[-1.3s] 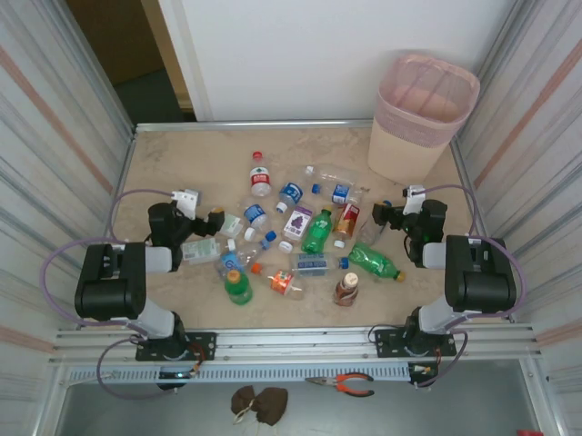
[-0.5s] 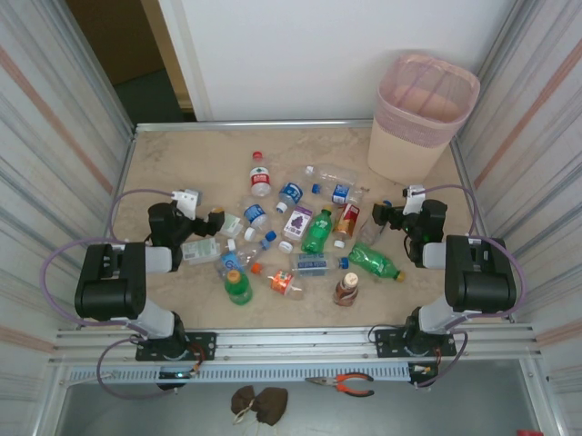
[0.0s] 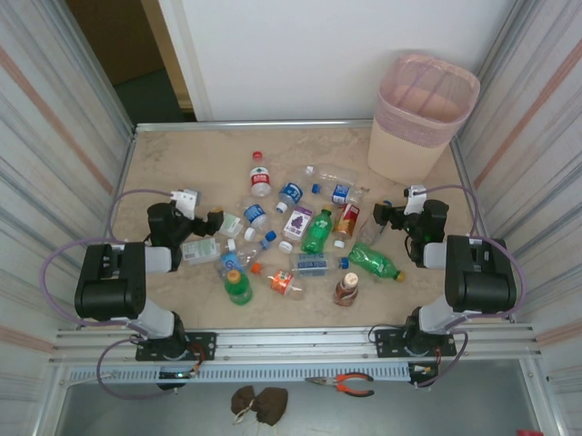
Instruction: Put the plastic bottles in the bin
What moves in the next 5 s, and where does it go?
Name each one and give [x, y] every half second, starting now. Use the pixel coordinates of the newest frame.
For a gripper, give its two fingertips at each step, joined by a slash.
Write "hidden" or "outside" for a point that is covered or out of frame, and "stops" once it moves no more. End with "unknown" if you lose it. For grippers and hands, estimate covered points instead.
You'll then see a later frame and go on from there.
clear bottle with blue cap: [373, 224] [373, 224] [373, 224] [373, 224] [373, 224] [373, 224] [378, 223] [406, 175] [429, 125] [423, 117] [417, 110]
robot's left gripper: [194, 201]/[221, 209] [184, 197]/[214, 203] [179, 193]/[210, 191] [180, 189]/[211, 190] [173, 197]/[203, 197] [175, 199]/[205, 198] [175, 198]/[205, 198] [174, 194]/[203, 194] [175, 194]/[204, 193] stops
robot's right gripper: [379, 203]/[406, 201] [380, 198]/[409, 197] [374, 207]/[402, 215] [366, 209]/[393, 223] [366, 213]/[388, 228] [365, 220]/[384, 232] [369, 218]/[384, 229] [397, 181]/[413, 194] [435, 93]/[450, 107] [429, 71]/[441, 85] [410, 91]/[422, 102]

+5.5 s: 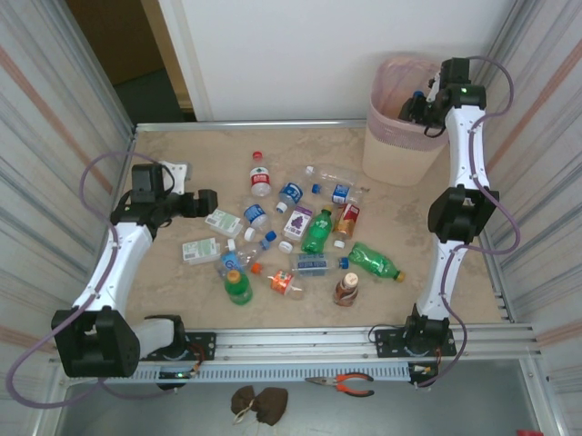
clear bottle with blue cap: [414, 112] [418, 126] [396, 128] [387, 128] hidden hidden hidden hidden hidden hidden hidden
bin with pink liner: [414, 121] [408, 138] stops
square clear bottle with white cap: [206, 250] [206, 250] [206, 250] [206, 250] [206, 250] [206, 250] [206, 250] [206, 250] [204, 249] [201, 234] [199, 220]
robot's left gripper: [187, 198]/[215, 199] [189, 199]/[216, 200] [189, 200]/[217, 201] [191, 200]/[218, 201] [195, 204]/[222, 205] [199, 206]/[224, 208] [192, 233]/[215, 219] [200, 269]/[208, 238] [200, 266]/[199, 236] [200, 266]/[198, 242] [192, 252]/[191, 230]
robot's right gripper: [404, 117]/[419, 125] [408, 130]/[426, 135] [392, 131]/[410, 134] [370, 145]/[387, 146] [365, 150]/[387, 152] [374, 133]/[399, 136] [385, 127]/[412, 131] [390, 126]/[419, 130] [389, 127]/[418, 132] [386, 130]/[415, 134] [384, 130]/[414, 133]

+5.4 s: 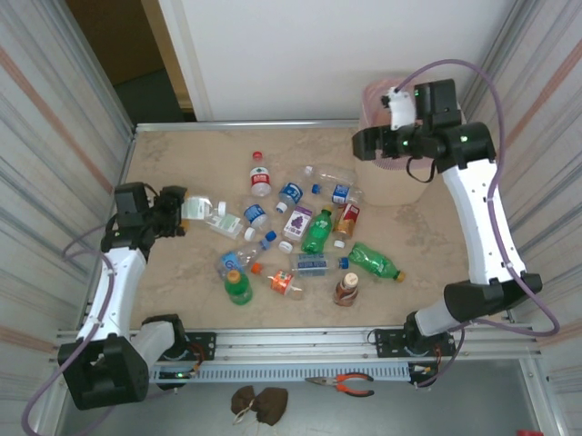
square clear bottle with white cap: [196, 208] [232, 175] [258, 171] [278, 186] [308, 167] [350, 135] [413, 99] [403, 117] [397, 127] hidden hidden
robot's left gripper: [187, 216]/[188, 194] [215, 152]/[223, 147] [278, 169]/[278, 194] [290, 178]/[287, 207] [290, 177]/[287, 206] [265, 169]/[275, 198] [256, 171]/[271, 196] [246, 179]/[263, 202] [241, 200]/[258, 217] [239, 216]/[256, 229] [234, 243]/[253, 252]
robot's right gripper: [355, 143]/[385, 139] [310, 176]/[329, 155] [292, 203]/[296, 171] [291, 216]/[289, 190] [293, 212]/[292, 189] [349, 142]/[361, 131] [417, 93]/[436, 94] [393, 118]/[411, 118] [388, 143]/[406, 144] [382, 149]/[408, 151] [390, 126]/[419, 127]

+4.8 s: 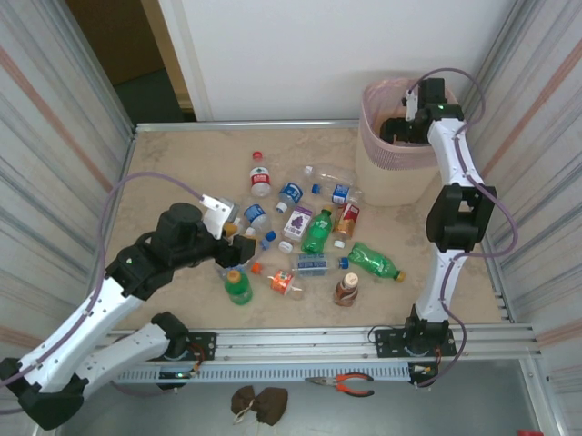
green bottle with yellow cap: [237, 287] [237, 287] [242, 280] [247, 271] [253, 262] [287, 227] [307, 214] [308, 213] [308, 212] [308, 212] [364, 162]
robot's left gripper: [237, 230]/[256, 242] [228, 265]/[247, 271] [222, 273]/[237, 277] [225, 272]/[234, 276] [236, 248]/[245, 251] [268, 212]/[273, 217] [287, 203]/[289, 211] [287, 203]/[289, 212] [285, 206]/[288, 214] [279, 193]/[286, 214] [264, 188]/[279, 209]
robot's right gripper: [386, 135]/[414, 137] [394, 115]/[425, 116] [397, 105]/[431, 105] [390, 111]/[423, 110] [348, 148]/[377, 134] [306, 212]/[317, 180] [302, 237]/[305, 204] [304, 239]/[307, 206] [307, 237]/[309, 213] [312, 227]/[315, 207] [367, 134]/[383, 126]

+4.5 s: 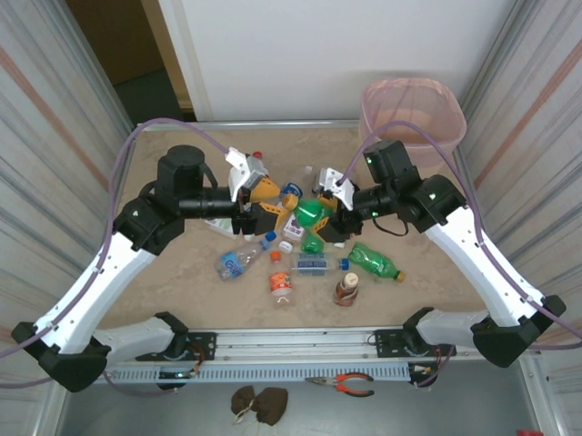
green bottle with yellow cap: [308, 212] [364, 162] [420, 112] [418, 119] hidden hidden hidden hidden hidden hidden hidden
robot's left gripper: [279, 193]/[286, 214] [265, 188]/[279, 209] [263, 189]/[278, 209] [264, 195]/[279, 214] [263, 201]/[278, 219] [261, 208]/[277, 223] [264, 239]/[284, 249] [261, 277]/[285, 282] [262, 300]/[290, 303] [266, 305]/[287, 307] [265, 298]/[285, 301]
robot's right gripper: [311, 228]/[314, 208] [366, 136]/[382, 128] [420, 97]/[439, 99] [407, 127]/[424, 127] [400, 148]/[421, 147] [396, 147]/[421, 145] [398, 126]/[428, 124] [394, 140]/[426, 137] [391, 147]/[423, 144] [391, 147]/[424, 144] [380, 152]/[413, 146]

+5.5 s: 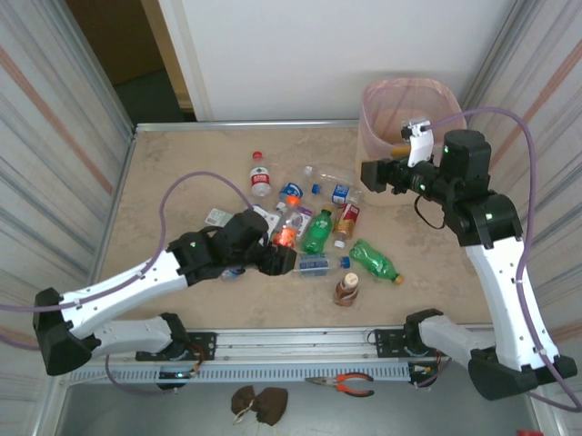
bottle with orange label and cap: [286, 232] [309, 201] [316, 199] [322, 198] [332, 184] [384, 128] [409, 109] [392, 121] hidden hidden hidden
robot's left gripper: [275, 251]/[293, 257] [307, 214]/[318, 230] [320, 207]/[326, 228] [327, 207]/[331, 229] [323, 203]/[330, 226] [305, 201]/[316, 224] [299, 201]/[312, 223] [290, 205]/[304, 226] [286, 204]/[301, 225] [269, 208]/[287, 224] [253, 224]/[273, 236]
robot's right gripper: [361, 162]/[388, 153] [346, 183]/[360, 158] [327, 200]/[331, 170] [317, 200]/[319, 180] [320, 193]/[324, 175] [386, 112]/[400, 110] [397, 99]/[414, 100] [372, 134]/[388, 133] [369, 153]/[385, 153] [365, 157]/[388, 157] [374, 132]/[400, 131]

